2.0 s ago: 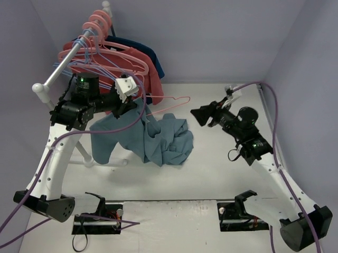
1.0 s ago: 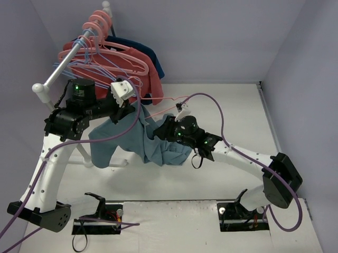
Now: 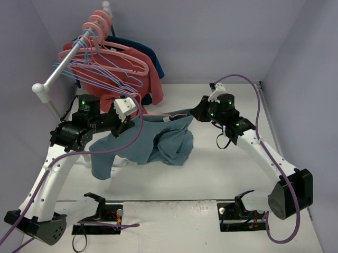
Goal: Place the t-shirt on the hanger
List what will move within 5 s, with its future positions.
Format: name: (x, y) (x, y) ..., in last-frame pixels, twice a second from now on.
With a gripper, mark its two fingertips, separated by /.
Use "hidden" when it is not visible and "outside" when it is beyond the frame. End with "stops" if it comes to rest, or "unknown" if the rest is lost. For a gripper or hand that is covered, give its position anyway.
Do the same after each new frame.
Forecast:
teal t-shirt: (144, 142) (149, 137) (149, 127) (150, 138) (152, 136) (151, 132) (157, 133) (160, 136) (161, 138) stops
thin pink wire hanger: (145, 119) (153, 109) (156, 99) (154, 116) (159, 109) (154, 102) (162, 102) (168, 106) (167, 110) (161, 111) (160, 114)
robot's left gripper: (134, 123)/(135, 124) (145, 111)/(146, 112) (144, 91)/(144, 93) (143, 123)/(144, 125) (151, 116)/(151, 117) (143, 100)/(144, 101) (156, 109)/(157, 110) (162, 111)/(163, 112) (159, 114)/(160, 115) (154, 114)/(155, 115) (153, 119)/(154, 120)
robot's right gripper: (191, 111)/(193, 111) (183, 100)/(185, 99) (171, 71)/(172, 70) (189, 104)/(190, 103) (179, 98)/(180, 96) (192, 85)/(194, 84) (189, 89)/(190, 88) (177, 96)/(178, 94) (173, 107)/(176, 104) (183, 105)/(191, 96) (193, 110)/(199, 99)

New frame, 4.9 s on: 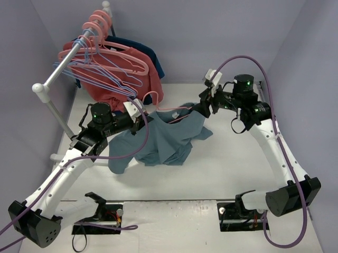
teal t-shirt: (160, 139) (159, 139) (159, 139) (159, 139) (162, 133) (167, 126) (169, 122) (171, 122) (170, 127) (172, 131) (173, 130)
thin pink wire hanger: (160, 113) (161, 115) (162, 114) (162, 113) (165, 105) (168, 95) (170, 91) (172, 95) (169, 103) (170, 109) (166, 103)
robot's left gripper: (153, 117)/(154, 118) (153, 118)/(153, 119) (154, 117)/(154, 118) (154, 116)/(155, 117) (159, 108)/(160, 109) (163, 92)/(164, 93) (165, 92)/(166, 93) (167, 96)/(168, 97) (163, 103)/(164, 105) (164, 109)/(165, 111) (145, 93)/(149, 99)
robot's right gripper: (192, 107)/(198, 96) (199, 109)/(205, 101) (196, 113)/(201, 107) (196, 111)/(197, 110) (179, 99)/(180, 98) (179, 87)/(180, 85) (181, 89)/(185, 83) (206, 90)/(214, 80) (197, 104)/(203, 89) (193, 109)/(194, 106) (192, 112)/(193, 110)

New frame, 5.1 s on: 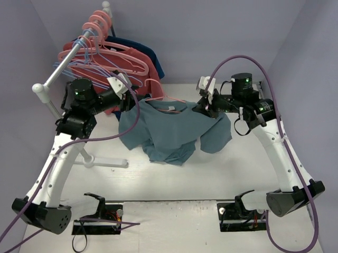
teal t-shirt: (173, 130) (164, 114) (149, 89) (137, 83) (136, 117) (116, 124) (92, 111) (96, 119) (98, 122) stops
thin pink wire hanger: (166, 102) (159, 78) (156, 45) (152, 40) (127, 87) (100, 93) (74, 79) (80, 91) stops
robot's left gripper: (139, 88)/(144, 95) (84, 57)/(95, 62) (51, 51)/(66, 55) (65, 63)/(78, 66) (65, 71)/(78, 73) (49, 89)/(62, 89) (30, 97)/(44, 96) (37, 98)/(50, 97) (46, 99)/(65, 99) (58, 125)/(81, 125) (62, 141)/(85, 140)
robot's right gripper: (192, 109)/(193, 107) (190, 86)/(190, 83) (186, 50)/(188, 47) (179, 59)/(180, 57) (153, 99)/(153, 97) (121, 102)/(121, 100) (100, 92)/(100, 91) (105, 105)/(106, 104) (125, 88)/(139, 72) (214, 98)/(239, 94) (238, 113)/(264, 119)

